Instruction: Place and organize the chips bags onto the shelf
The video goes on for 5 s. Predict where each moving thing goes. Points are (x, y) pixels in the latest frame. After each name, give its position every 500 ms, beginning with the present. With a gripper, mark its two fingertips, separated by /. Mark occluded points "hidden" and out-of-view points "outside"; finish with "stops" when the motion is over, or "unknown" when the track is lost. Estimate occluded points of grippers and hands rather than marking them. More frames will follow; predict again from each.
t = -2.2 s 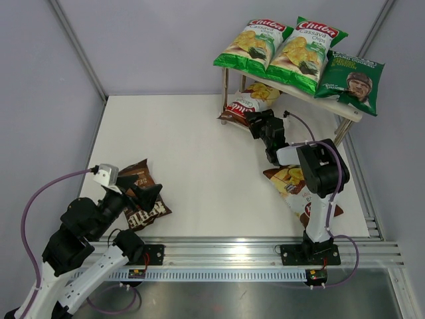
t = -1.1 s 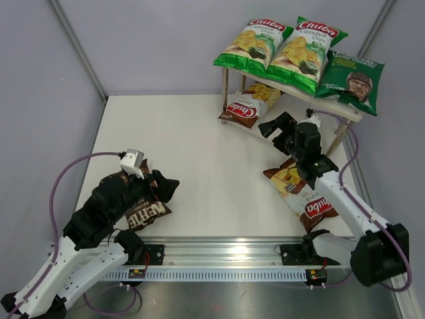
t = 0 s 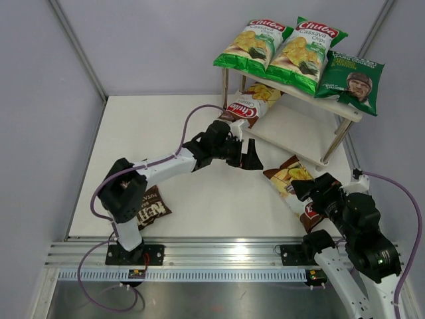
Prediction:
brown Chuba cassava chips bag: (302, 192) (302, 192) (305, 192) (305, 192) (285, 196) (246, 175) (226, 154) (219, 151) (227, 154) (230, 152) (242, 149)
robot's left gripper: (247, 163)/(262, 167) (263, 172)/(279, 176) (276, 175)/(289, 176) (287, 175)/(292, 175) (269, 182)/(269, 182) (224, 169)/(224, 169) (193, 147)/(193, 148) (192, 147)/(192, 147) (202, 148)/(202, 148) (207, 147)/(206, 148) (196, 152)/(208, 149)
robot's right gripper: (293, 181)/(310, 191) (297, 189)/(312, 197) (296, 192)/(312, 199) (296, 192)/(312, 199) (294, 193)/(310, 200) (282, 188)/(293, 197) (259, 182)/(261, 189) (257, 171)/(253, 171) (249, 174)/(244, 172) (248, 173)/(247, 170) (252, 169)/(252, 169)

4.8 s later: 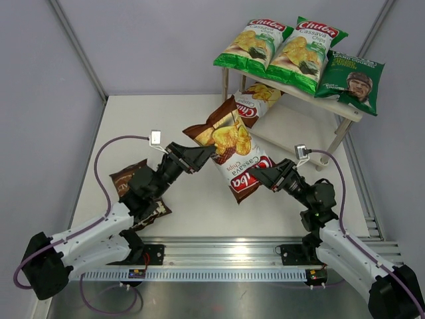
brown Chuba cassava chips bag: (233, 150) (261, 147) (283, 145) (290, 138) (289, 124) (286, 117) (280, 115) (280, 117) stops
robot's left gripper: (207, 147)/(214, 146) (166, 159)/(185, 155) (141, 167)/(164, 165) (143, 174)/(167, 178) (142, 175)/(166, 181) (142, 175)/(165, 182) (141, 175)/(165, 182) (141, 175)/(165, 182) (142, 175)/(167, 179) (111, 178)/(135, 168) (108, 198)/(123, 179)
robot's right gripper: (249, 169)/(249, 168) (268, 165)/(267, 168) (284, 161)/(283, 165) (286, 151)/(286, 156) (284, 135)/(283, 140) (280, 126)/(278, 131) (276, 124)/(273, 135) (283, 123)/(279, 140) (287, 129)/(283, 147) (297, 138)/(299, 156) (263, 160)/(270, 168)

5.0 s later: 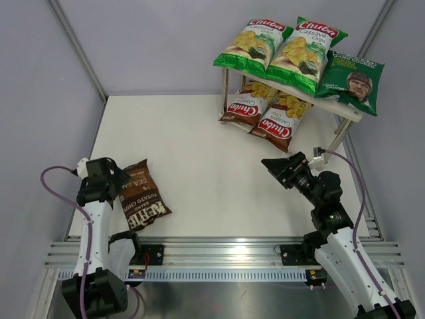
dark brown Kettle sea salt chips bag: (139, 195) (146, 189) (158, 184) (182, 176) (205, 163) (222, 160) (227, 157) (222, 174) (219, 179) (214, 162) (215, 145)
robot's left gripper: (108, 198)/(123, 179) (130, 197)/(139, 181) (152, 183)/(153, 181) (178, 171)/(178, 169) (205, 156)/(205, 155) (217, 155)/(217, 152) (206, 146)/(218, 155) (193, 161)/(207, 177) (210, 175)/(211, 183) (208, 159)/(208, 160) (204, 142)/(204, 142)
robot's right gripper: (263, 160)/(270, 168) (259, 167)/(266, 170) (253, 172)/(259, 176) (236, 189)/(243, 192) (223, 188)/(229, 187) (221, 181)/(223, 180) (226, 184)/(227, 180) (228, 200)/(228, 195) (229, 205)/(228, 200) (236, 191)/(245, 174) (243, 184)/(246, 179)

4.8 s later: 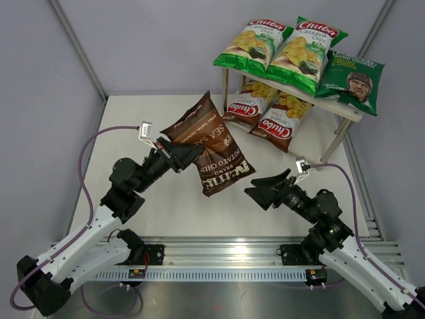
dark brown Kettle sea salt chips bag: (210, 146) (222, 145) (228, 146) (233, 150) (248, 144) (271, 128) (300, 123) (316, 125) (317, 128) stops
robot's left gripper: (203, 146)/(203, 146) (216, 142)/(216, 142) (220, 145)/(220, 145) (214, 147)/(215, 142) (175, 153)/(184, 144) (166, 162)/(182, 164) (165, 179)/(181, 192) (166, 182)/(182, 195) (168, 185)/(183, 200) stops
robot's right gripper: (245, 188)/(251, 180) (236, 172)/(238, 170) (245, 165)/(245, 161) (244, 167)/(246, 166) (255, 162)/(257, 164) (275, 139)/(276, 142) (303, 131)/(302, 135) (316, 132)/(315, 137) (310, 142)/(310, 147) (309, 143)/(308, 148) (312, 136)/(310, 148)

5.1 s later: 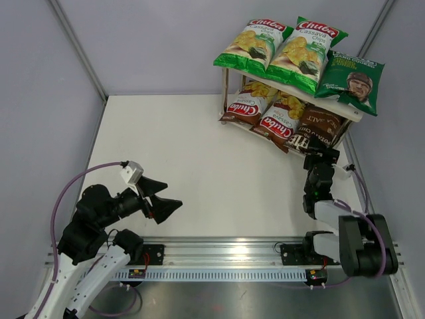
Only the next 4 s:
robot's left gripper: (168, 185)/(182, 201) (168, 185)/(182, 201) (167, 184)/(181, 200) (166, 184)/(181, 199) (157, 178)/(178, 184) (147, 171)/(171, 173) (128, 168)/(153, 164) (123, 172)/(148, 168) (115, 170)/(141, 167)
robot's right gripper: (314, 135)/(312, 148) (310, 150)/(309, 155) (311, 146)/(309, 150) (313, 142)/(308, 155) (312, 145)/(308, 164) (299, 149)/(302, 168) (295, 151)/(314, 162) (302, 158)/(328, 164) (308, 164)/(335, 167)

